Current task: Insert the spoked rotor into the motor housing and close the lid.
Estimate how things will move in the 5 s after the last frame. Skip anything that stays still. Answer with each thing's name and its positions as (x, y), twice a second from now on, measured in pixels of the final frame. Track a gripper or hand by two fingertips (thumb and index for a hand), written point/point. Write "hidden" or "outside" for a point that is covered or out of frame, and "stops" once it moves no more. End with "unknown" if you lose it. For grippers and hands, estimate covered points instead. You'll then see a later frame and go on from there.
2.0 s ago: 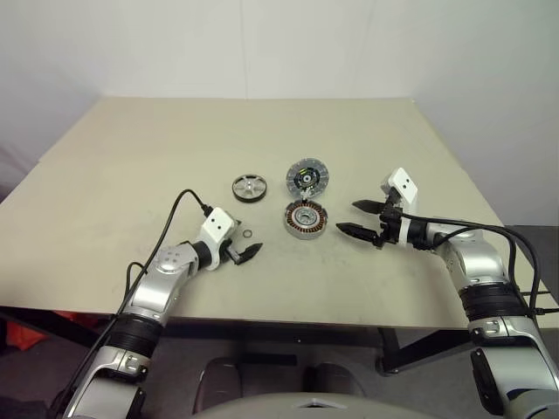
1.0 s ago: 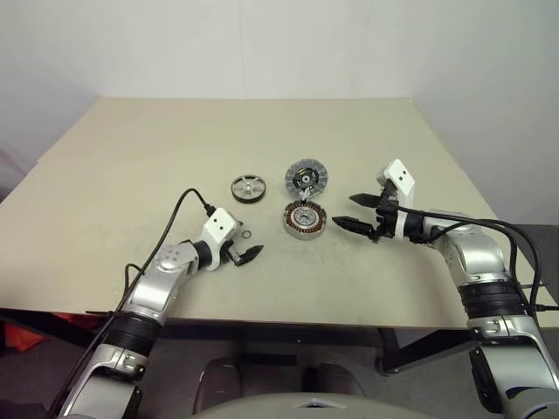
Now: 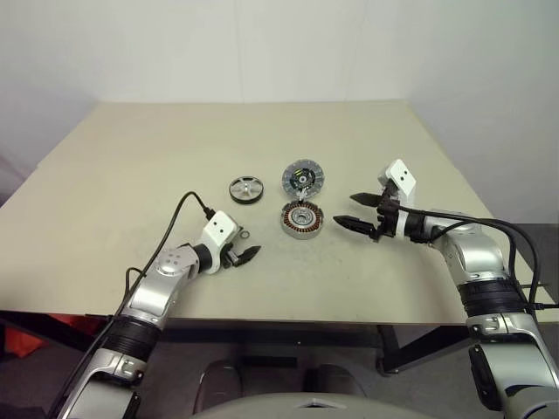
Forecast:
small black ring washer: (245, 235) (245, 232) (243, 233) (241, 235) (236, 237) (234, 237) (235, 234) (246, 221) (273, 204) (293, 204) (300, 212)
spoked metal rotor: (246, 190) (247, 189) (244, 189) (241, 190) (235, 191) (233, 192) (234, 192) (240, 190) (244, 189) stops
motor housing with copper coils: (302, 220) (301, 217) (299, 217) (297, 218) (292, 220) (290, 220) (290, 219) (296, 220) (300, 220) stops
round grey motor lid: (303, 179) (302, 178) (300, 178) (298, 179) (292, 179) (289, 179) (290, 179) (296, 179) (302, 179) stops
left gripper: (261, 246)/(243, 228) (260, 240)/(242, 223) (257, 237)/(238, 222) (252, 236)/(241, 227) (246, 238)/(234, 229) (243, 237)/(233, 229) (241, 233)/(234, 228) (251, 221)/(243, 216) (278, 205)/(271, 199) (297, 206)/(291, 198) (305, 212)/(298, 204)
human hand: outside outside outside outside outside outside outside outside (480, 169)/(480, 175) (463, 163)/(456, 159) (467, 161)/(459, 158)

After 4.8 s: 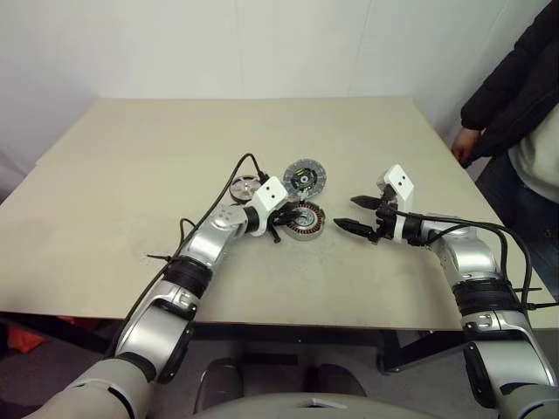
left gripper: (302, 212)/(295, 205) (308, 212)/(302, 203) (309, 206)/(298, 194) (299, 187)/(285, 176) (259, 193)/(244, 185) (234, 197)/(220, 191) (233, 198)/(218, 192) (232, 198)/(218, 192) (230, 197)/(215, 191) stops
right gripper: (333, 220)/(349, 199) (335, 222)/(351, 202) (333, 221)/(350, 201) (329, 217)/(346, 198) (317, 205)/(332, 190) (305, 195)/(310, 189) (293, 195)/(298, 190) (291, 198)/(295, 195) (292, 207)/(296, 203) (295, 214)/(298, 211) (292, 203)/(295, 199)
human hand: (462, 161)/(454, 157) (475, 161)/(467, 160) (479, 161)/(471, 160) (481, 163)/(473, 161) (479, 165)/(469, 163) (479, 173)/(469, 170) (495, 202)/(484, 197) outside outside outside outside

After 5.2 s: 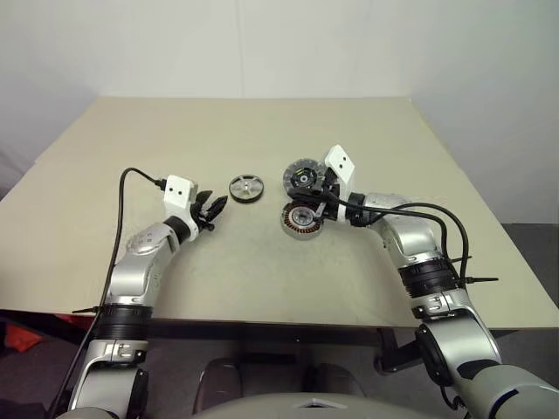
spoked metal rotor: (246, 189) (247, 189) (245, 189) (247, 188) (250, 186) (247, 187) (252, 191) (300, 203) (314, 210) (312, 211) (317, 214)
left gripper: (228, 196)/(213, 190) (232, 186)/(226, 189) (245, 185)/(239, 193) (246, 187)/(243, 193) (250, 183)/(247, 189) (247, 185)/(244, 191) (248, 191)/(246, 197) (294, 201)/(293, 208) (305, 208)/(303, 214) (305, 209)/(302, 216) (296, 198)/(293, 210)
right gripper: (287, 194)/(291, 190) (293, 195)/(297, 191) (298, 193)/(301, 189) (301, 191)/(304, 187) (301, 190)/(305, 186) (307, 189)/(310, 186) (336, 183)/(340, 181) (350, 182)/(354, 180) (351, 182)/(354, 180) (351, 182)/(354, 180) (348, 192)/(351, 190)
human hand: outside outside outside outside outside (522, 179)/(531, 189) (506, 176)/(517, 186) (501, 181)/(513, 189) (514, 184)/(525, 196) (505, 180)/(516, 190) (503, 172)/(513, 182)

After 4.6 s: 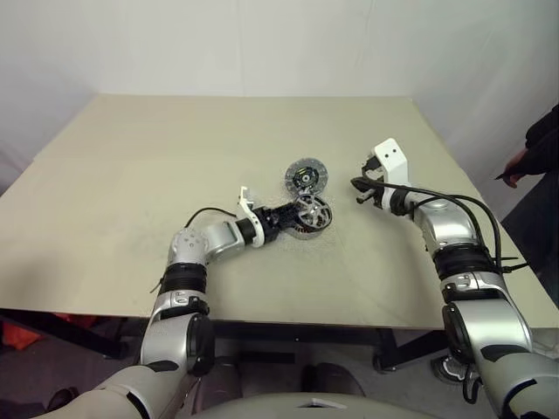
spoked metal rotor: (313, 212) (318, 215) (322, 216) (317, 215) (307, 211) (298, 213) (300, 212) stops
left gripper: (301, 204)/(300, 217) (294, 196)/(291, 209) (285, 189)/(280, 201) (269, 190)/(266, 202) (265, 194)/(261, 205) (261, 195)/(257, 204) (259, 200)/(256, 206) (250, 196)/(248, 200) (248, 184)/(245, 188) (250, 183)/(246, 186) (250, 180)/(244, 180)
right gripper: (350, 182)/(354, 180) (347, 194)/(350, 192) (341, 207)/(344, 205) (326, 218)/(329, 215) (312, 212)/(316, 209) (299, 214)/(302, 211) (294, 205)/(298, 202) (292, 202)/(295, 199) (294, 209)/(297, 206) (296, 202)/(300, 199) (304, 200)/(308, 191)
human hand: (504, 177)/(514, 187) (503, 171)/(513, 181) (500, 165)/(510, 175) (497, 161)/(507, 171) (497, 159)/(506, 169) (492, 158)/(501, 168) (496, 159)/(504, 169) (498, 161)/(506, 171) (503, 167)/(507, 177) (527, 178)/(523, 184) (549, 186)/(544, 191)

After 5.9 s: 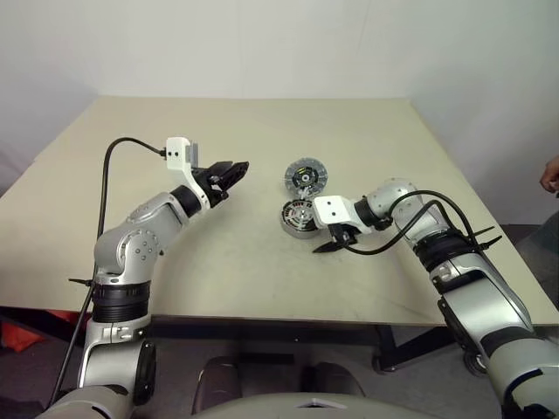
spoked metal rotor: (302, 216) (303, 216) (303, 220) (298, 228) (281, 222) (264, 216) (265, 221) (267, 227) stops
motor housing with copper coils: (302, 219) (303, 220) (302, 224) (298, 233) (281, 227) (265, 221) (265, 225) (267, 231) stops
round grey motor lid: (306, 178) (304, 178) (308, 182) (310, 192) hidden hidden hidden (304, 213) (301, 213) stops
left gripper: (249, 162)/(233, 161) (250, 167)/(234, 166) (251, 169)/(235, 170) (248, 172)/(232, 172) (239, 171)/(223, 172) (230, 170)/(213, 171) (232, 175)/(215, 174) (235, 180)/(219, 178) (234, 201)/(219, 196) (232, 210)/(217, 203) (232, 208)/(217, 202)
right gripper: (312, 252)/(316, 223) (312, 241)/(314, 218) (311, 240)/(311, 222) (301, 249)/(302, 236) (274, 234)/(278, 223) (247, 218)/(253, 209) (253, 193)/(263, 180) (262, 160)/(276, 144) (299, 176)/(309, 165) (305, 215)/(309, 211) (308, 203)/(312, 199)
human hand: (550, 184)/(548, 191) (545, 184)/(544, 192) (541, 184)/(538, 191) (539, 185)/(531, 188) (527, 180)/(520, 183) (515, 175)/(508, 179) (523, 178)/(517, 182) (536, 182)/(530, 187) (536, 183)/(531, 187) (528, 181)/(523, 185) (531, 183)/(526, 188)

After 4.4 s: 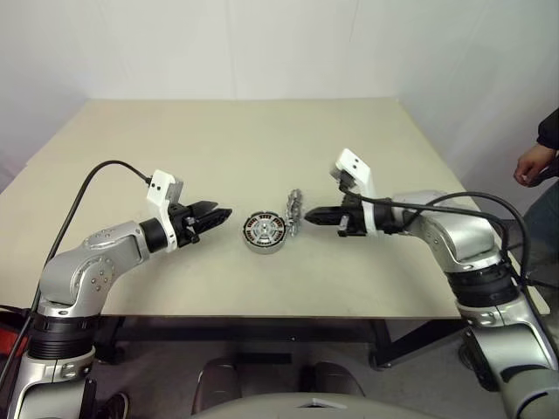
round grey motor lid: (294, 212) (298, 213) (301, 213) (292, 213) (271, 223) (266, 229) stops
left gripper: (232, 210)/(218, 203) (232, 209)/(217, 203) (231, 207)/(217, 202) (230, 207)/(215, 202) (223, 203)/(207, 199) (220, 203)/(204, 197) (220, 203)/(204, 196) (220, 205)/(204, 196) (217, 211)/(202, 202) (212, 214)/(196, 206) (208, 213)/(192, 205)
right gripper: (304, 217)/(308, 213) (307, 205)/(311, 202) (311, 193)/(314, 190) (299, 211)/(303, 207) (278, 217)/(282, 214) (269, 222)/(275, 214) (267, 223)/(276, 209) (262, 228)/(274, 208) (257, 235)/(270, 211) (253, 237)/(265, 213) (250, 236)/(263, 213)

